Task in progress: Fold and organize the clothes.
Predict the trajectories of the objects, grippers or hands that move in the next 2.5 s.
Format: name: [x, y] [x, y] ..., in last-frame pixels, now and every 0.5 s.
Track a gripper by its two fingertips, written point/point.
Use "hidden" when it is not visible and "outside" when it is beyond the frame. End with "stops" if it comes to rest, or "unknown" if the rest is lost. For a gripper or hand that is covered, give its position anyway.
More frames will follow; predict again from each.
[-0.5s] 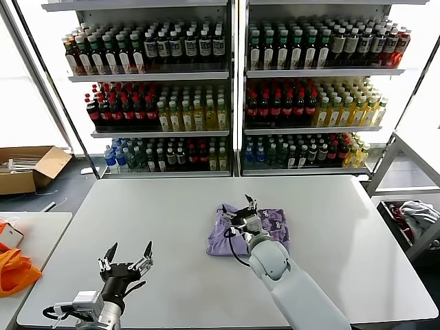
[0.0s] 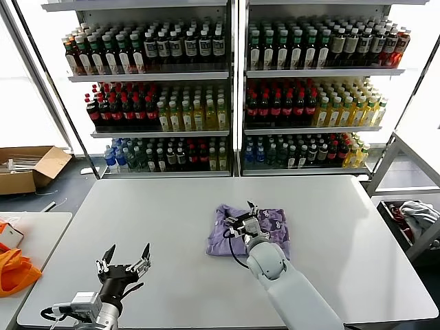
robot's left gripper: [115, 246]/[147, 244] [113, 245]/[146, 243] [112, 233]/[146, 231] [118, 226]/[152, 226] stops
robot's right gripper: [248, 202]/[227, 211] [250, 199]/[228, 206] [288, 179]/[261, 184] [340, 204]/[309, 205] [351, 217]/[319, 217] [354, 218]/[321, 218]

